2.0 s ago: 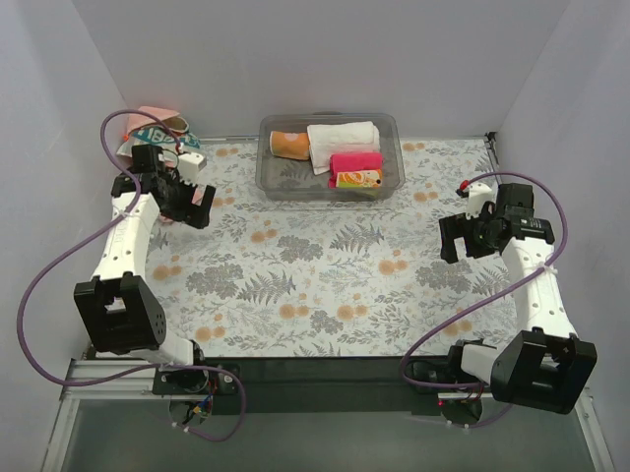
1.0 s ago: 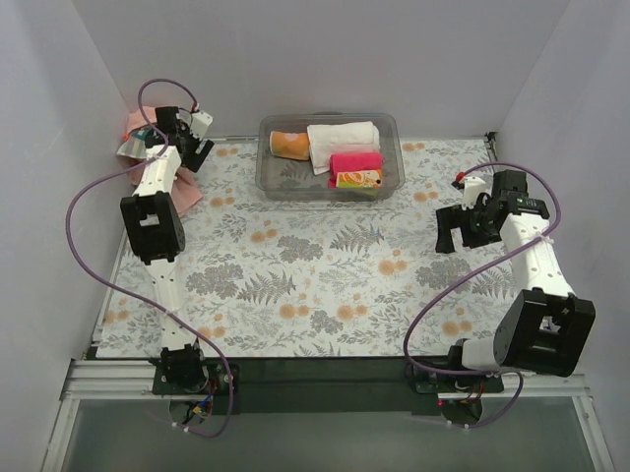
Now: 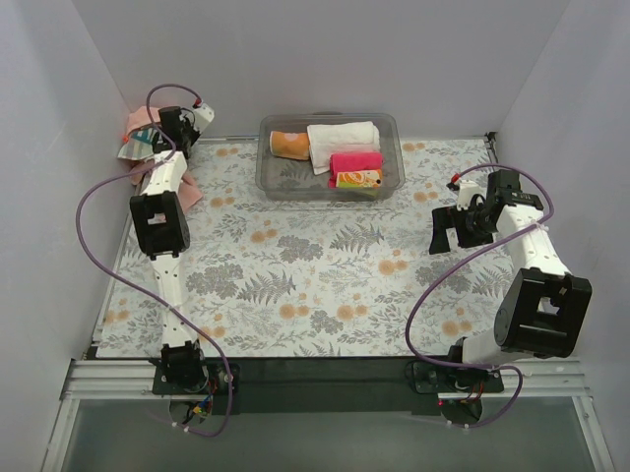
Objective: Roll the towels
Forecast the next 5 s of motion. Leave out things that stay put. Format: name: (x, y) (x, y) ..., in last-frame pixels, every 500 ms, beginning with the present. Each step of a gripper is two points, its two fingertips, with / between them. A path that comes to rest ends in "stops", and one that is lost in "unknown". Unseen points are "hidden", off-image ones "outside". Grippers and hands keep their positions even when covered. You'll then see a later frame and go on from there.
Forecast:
RABBIT print towel: (151, 143) (169, 122) (159, 95) (212, 139) (305, 232) (357, 291) (347, 300) (337, 308) stops
robot's left gripper: (177, 137)/(179, 139) (128, 83)/(132, 85) (98, 13)/(103, 14) (192, 76)/(196, 80) (322, 208)/(322, 212) (381, 266)/(380, 270) (315, 320)/(312, 324) (328, 258)/(322, 276) (361, 275)/(359, 291) (365, 280)/(366, 294) (367, 284)/(368, 287)
robot's right gripper: (431, 251)/(460, 245) (430, 250)/(459, 244) (433, 242)/(463, 235) (434, 231)/(465, 219) (433, 235)/(463, 221) (438, 237)/(468, 225) (431, 257)/(450, 249) (424, 264)/(436, 260) (417, 271)/(428, 269) (420, 269)/(431, 268) (422, 268)/(433, 268)

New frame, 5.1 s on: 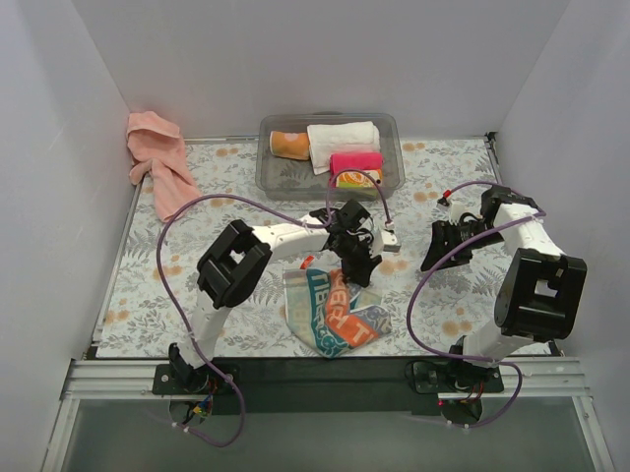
RABBIT print towel: (334, 311) (329, 304) (312, 307) (305, 308) (330, 254) (345, 254) (335, 291) stops
robot's left gripper: (367, 282)/(368, 286) (353, 253)/(354, 255) (310, 260)/(311, 263) (299, 258)/(300, 261) (284, 227)/(285, 230) (264, 242)/(265, 246) (258, 266)/(259, 284) (292, 253)/(294, 263) (297, 259)/(299, 268) (299, 245)/(303, 256) (298, 252)/(302, 262)
robot's right gripper: (422, 268)/(433, 268) (409, 269)/(418, 268) (373, 294)/(382, 286) (374, 291)/(375, 290) (430, 237)/(432, 236) (461, 245)/(462, 245) (456, 267)/(458, 267) (456, 270)/(457, 269) (454, 268)/(456, 267) stops

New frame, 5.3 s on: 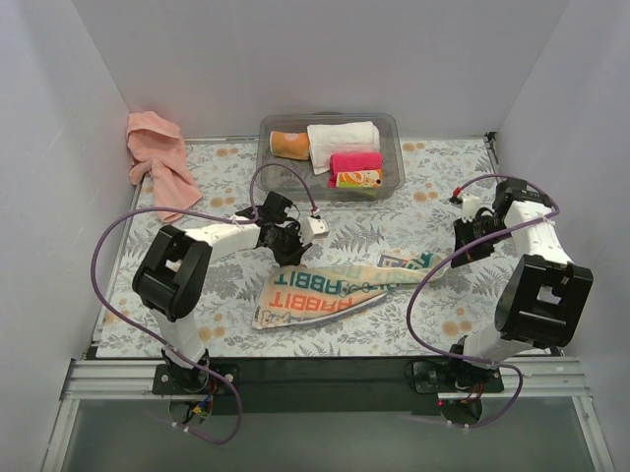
RABBIT print towel: (335, 291) (342, 289) (350, 287) (350, 282) (339, 271) (335, 265) (335, 265) (335, 265) (333, 266) (331, 267) (327, 267)
robot's left gripper: (299, 261)/(300, 264) (273, 219)/(275, 222) (251, 243)/(253, 247) (255, 246)/(257, 249) (247, 230)/(249, 233) (247, 221)/(255, 235) (250, 296)/(251, 304) (249, 298)/(251, 307) (247, 298)/(248, 306) (241, 297)/(242, 304) (244, 273)/(247, 289)
robot's right gripper: (452, 265)/(453, 265) (469, 238)/(471, 237) (485, 243)/(488, 242) (449, 246)/(451, 245) (431, 226)/(433, 226) (439, 236)/(450, 232) (430, 295)/(432, 293) (431, 300)/(433, 299) (437, 302)/(439, 300) (433, 304)/(434, 302) (415, 277)/(422, 269)

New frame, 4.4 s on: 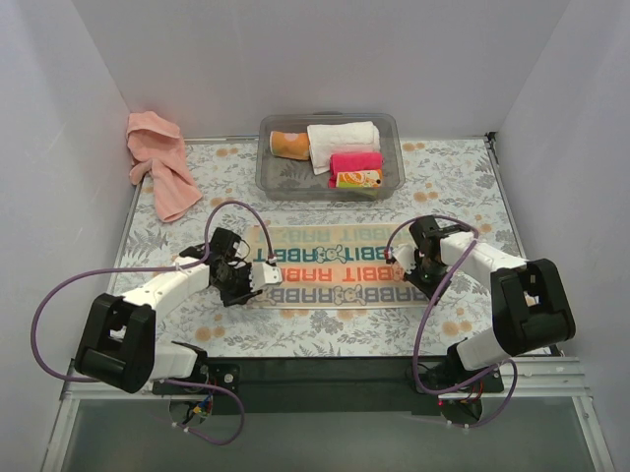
robot's left gripper: (243, 298)/(244, 304) (240, 284)/(243, 299) (232, 225)/(242, 236) (216, 228)/(230, 236) (223, 231)/(237, 236) (230, 225)/(241, 228) (241, 226)/(246, 227) (243, 223)/(245, 223) (240, 219)/(242, 221) (238, 271)/(239, 274) (238, 279)/(239, 282)
robot's right gripper: (433, 304)/(435, 302) (418, 289)/(424, 281) (416, 233)/(423, 230) (408, 231)/(417, 229) (408, 226)/(416, 225) (403, 225)/(408, 225) (403, 226)/(405, 226) (412, 218)/(413, 218) (418, 214)/(419, 214) (423, 259)/(424, 258) (421, 272)/(422, 272)

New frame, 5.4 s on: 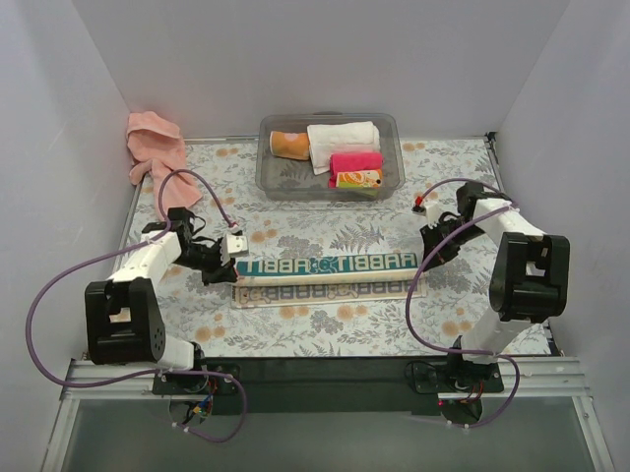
RABBIT print towel: (329, 279) (328, 283) (328, 286) (329, 287) (329, 289) (331, 287) (334, 279) (336, 272) (339, 265) (340, 260) (341, 259)
robot's left gripper: (235, 277)/(236, 281) (235, 292)/(235, 295) (235, 284)/(235, 287) (236, 298)/(235, 301) (235, 292)/(234, 304) (243, 280)/(243, 289) (247, 284)/(249, 289) (255, 251)/(258, 257) (253, 250)/(258, 258) (254, 254)/(260, 263) (254, 247)/(262, 257)
robot's right gripper: (423, 269)/(424, 268) (421, 279)/(422, 278) (422, 275)/(423, 274) (422, 280)/(423, 279) (422, 272)/(430, 265) (416, 262)/(421, 256) (411, 277)/(416, 274) (420, 276)/(426, 272) (427, 263)/(434, 260) (425, 235)/(435, 232) (425, 255)/(435, 253)

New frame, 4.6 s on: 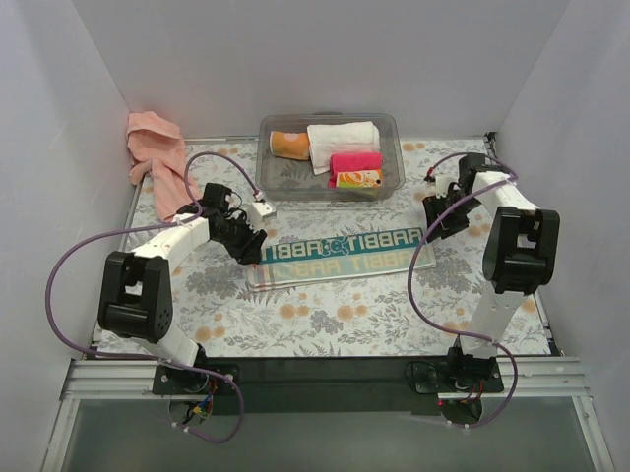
robot's left gripper: (254, 251)/(261, 261) (254, 248)/(262, 259) (254, 248)/(262, 259) (251, 245)/(265, 263) (250, 241)/(267, 261) (250, 241)/(267, 261) (256, 244)/(268, 261) (277, 261)/(281, 269) (284, 251)/(288, 258) (283, 234)/(287, 242) (286, 248)/(289, 251)
robot's right gripper: (428, 241)/(441, 237) (423, 255)/(433, 254) (428, 255)/(429, 255) (423, 247)/(424, 247) (381, 253)/(383, 252) (369, 259)/(371, 258) (367, 244)/(371, 242) (381, 249)/(382, 248) (369, 287)/(371, 286) (382, 262)/(384, 261) (385, 279)/(386, 278)

